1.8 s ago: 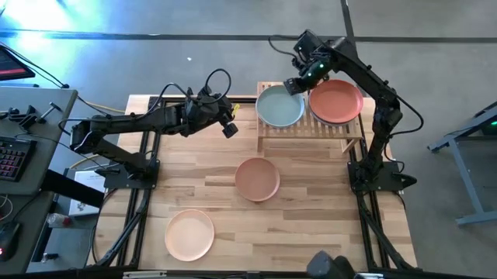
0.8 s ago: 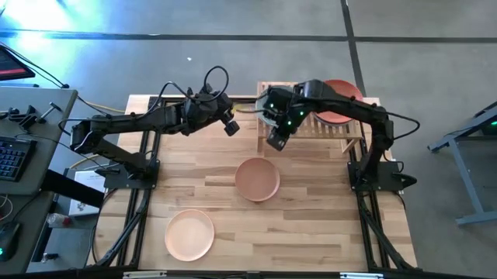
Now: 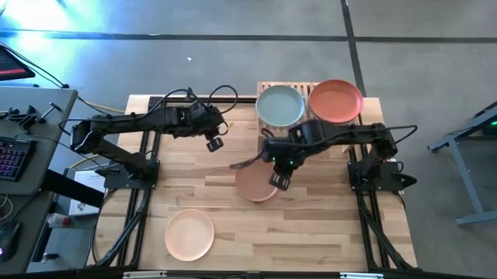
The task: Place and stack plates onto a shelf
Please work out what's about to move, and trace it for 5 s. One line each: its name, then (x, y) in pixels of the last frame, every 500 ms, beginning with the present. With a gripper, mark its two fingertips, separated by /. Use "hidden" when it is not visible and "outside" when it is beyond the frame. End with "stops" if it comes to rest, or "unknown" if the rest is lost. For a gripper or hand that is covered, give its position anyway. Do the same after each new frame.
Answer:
robot's left gripper: (217, 122)/(219, 127) (210, 137)/(212, 142) (201, 140)/(203, 145) (197, 141)/(199, 146) stops
robot's right gripper: (279, 170)/(280, 166) (274, 186)/(275, 182) (265, 197)/(266, 190) (258, 203)/(258, 196) (259, 206)/(259, 199) (256, 205)/(256, 198) (254, 202)/(255, 195) (257, 199)/(257, 199) (262, 201)/(262, 201) (262, 199)/(262, 199) (262, 196)/(262, 196)

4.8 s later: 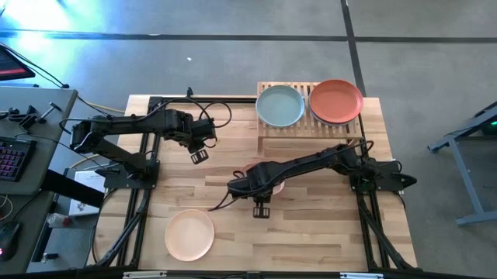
dusty pink plate: (262, 180) (264, 177) (265, 164) (268, 140) (273, 106) (276, 91) (274, 101) (277, 105) stops
robot's left gripper: (196, 139)/(199, 144) (196, 137)/(198, 142) (193, 132)/(196, 136) (194, 130)/(197, 134) (195, 131)/(197, 135) stops
robot's right gripper: (262, 197)/(262, 197) (263, 196)/(263, 196) (269, 191)/(269, 191) (275, 165)/(275, 165) (279, 129)/(279, 129) (283, 115)/(283, 115) (281, 119)/(281, 119) (282, 121)/(282, 121) stops

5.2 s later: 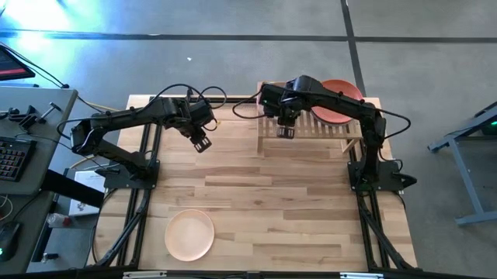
robot's left gripper: (198, 133)/(201, 137) (198, 132)/(201, 136) (198, 132)/(201, 136) (198, 132)/(201, 136) (195, 145)/(198, 149) (183, 173)/(185, 178) (185, 193)/(186, 198) (188, 206)/(189, 212) stops
robot's right gripper: (283, 120)/(284, 115) (284, 112)/(285, 107) (282, 115)/(284, 111) (282, 110)/(284, 106) (274, 114)/(276, 109) (268, 136)/(270, 132) (267, 151)/(268, 146) (267, 157)/(268, 152) stops

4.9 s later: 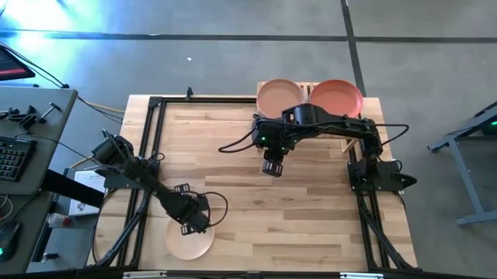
pale peach plate: (189, 234) (191, 234) (192, 236) (198, 234) (204, 219) (218, 189) (225, 162) (226, 141) (226, 133) (229, 134) (231, 133)
robot's left gripper: (188, 207)/(189, 211) (190, 210)/(190, 211) (191, 212)/(191, 212) (194, 211)/(194, 211) (195, 198)/(195, 198) (201, 175)/(201, 175) (209, 146)/(209, 146) (209, 124)/(209, 124) (208, 116)/(208, 116) (211, 118)/(211, 118) (213, 116)/(213, 116)
robot's right gripper: (267, 158)/(268, 153) (267, 158)/(268, 153) (267, 158)/(268, 153) (267, 159)/(268, 154) (267, 159)/(268, 154) (264, 151)/(266, 144) (258, 137)/(263, 129) (254, 128)/(259, 121) (246, 127)/(251, 121) (247, 127)/(252, 121) (250, 124)/(251, 123)

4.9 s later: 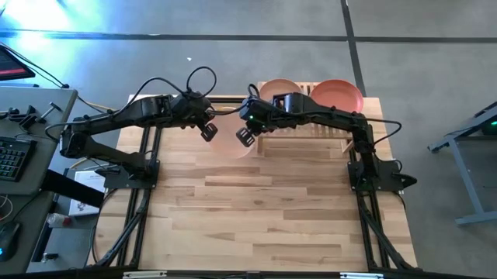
pale peach plate: (231, 133) (233, 134) (236, 137) (243, 135) (255, 122) (270, 96) (279, 83) (279, 88) (279, 90) (283, 90) (289, 98)
robot's left gripper: (213, 116)/(213, 116) (213, 116)/(214, 117) (215, 120)/(217, 123) (212, 116)/(214, 120) (208, 116)/(210, 119) (204, 111)/(206, 114) (200, 103)/(203, 106) (197, 99)/(200, 101) stops
robot's right gripper: (249, 125)/(250, 124) (252, 124)/(252, 124) (252, 127)/(252, 127) (259, 128)/(259, 128) (272, 107)/(272, 107) (287, 83)/(287, 83) (296, 72)/(296, 72) (294, 78)/(294, 78) (292, 81)/(292, 81) (298, 76)/(298, 76) (305, 87)/(305, 87)

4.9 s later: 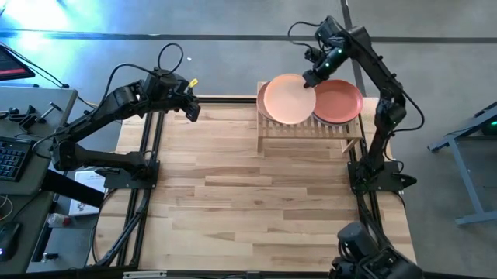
robot's left gripper: (196, 98)/(199, 100) (196, 97)/(199, 100) (196, 97)/(199, 100) (196, 97)/(199, 100) (196, 97)/(199, 100) (197, 97)/(200, 99) (199, 98)/(202, 100) (199, 98)/(202, 100) (199, 98)/(202, 101) (178, 92)/(181, 94) (177, 111)/(179, 113)
robot's right gripper: (304, 86)/(304, 86) (301, 83)/(301, 83) (298, 85)/(298, 85) (294, 85)/(296, 84) (296, 81)/(299, 80) (287, 91)/(290, 88) (287, 93)/(290, 90) (288, 92)/(291, 89) (286, 86)/(289, 83) (282, 90)/(284, 87) (286, 96)/(286, 92)

